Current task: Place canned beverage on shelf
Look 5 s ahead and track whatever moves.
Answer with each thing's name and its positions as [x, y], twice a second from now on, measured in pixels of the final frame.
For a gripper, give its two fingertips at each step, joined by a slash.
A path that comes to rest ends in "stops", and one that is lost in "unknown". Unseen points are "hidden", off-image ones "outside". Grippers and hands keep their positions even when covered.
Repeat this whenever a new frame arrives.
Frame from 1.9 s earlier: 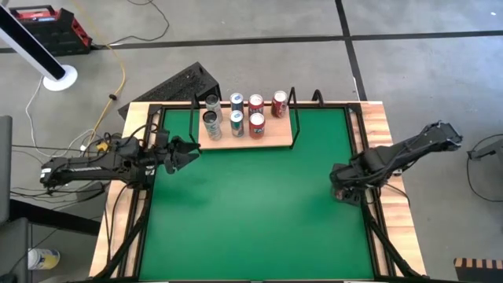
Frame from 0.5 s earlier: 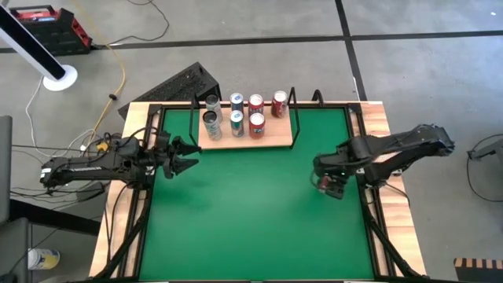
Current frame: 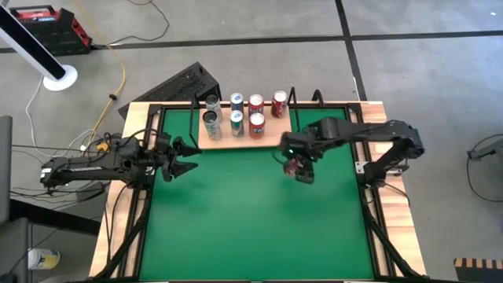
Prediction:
red soda can: [292, 164] [276, 143] [281, 133] [282, 129] [281, 127] stops
robot's right gripper: [298, 171]/[301, 153] [281, 150]/[283, 133] [287, 141]/[287, 124] [289, 133]/[290, 117] [287, 133]/[287, 118] [285, 132]/[285, 117] stops

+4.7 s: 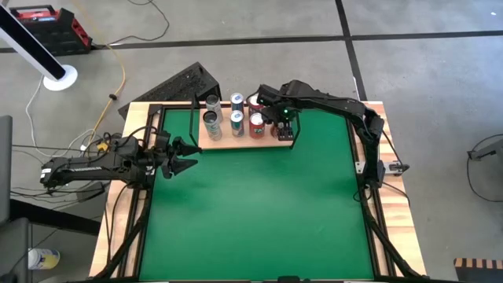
robot's left gripper: [201, 150]/[197, 161] [201, 150]/[197, 161] [201, 151]/[197, 162] [201, 151]/[195, 163] [199, 149]/[192, 161] [199, 149]/[192, 161] [199, 149]/[192, 161] [199, 149]/[192, 161] [185, 131]/[182, 146] [176, 147]/[176, 148] [186, 148]/[186, 148]
robot's right gripper: [282, 133]/[281, 117] [282, 134]/[282, 116] [286, 128]/[285, 110] [283, 127]/[285, 109] [281, 131]/[281, 130] [283, 128]/[283, 128] [284, 126]/[284, 126] [285, 127]/[285, 127] [280, 129]/[280, 129] [293, 140]/[293, 140] [298, 155]/[298, 155]

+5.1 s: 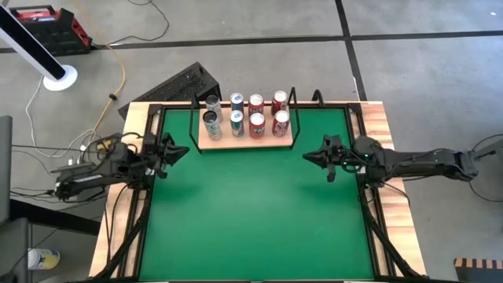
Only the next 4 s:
robot's left gripper: [188, 149]/[188, 149] [194, 156]/[194, 156] [198, 160]/[198, 160] stops
robot's right gripper: [302, 156]/[302, 156] [311, 158]/[311, 158] [310, 161]/[309, 160] [309, 165]/[309, 164] stops

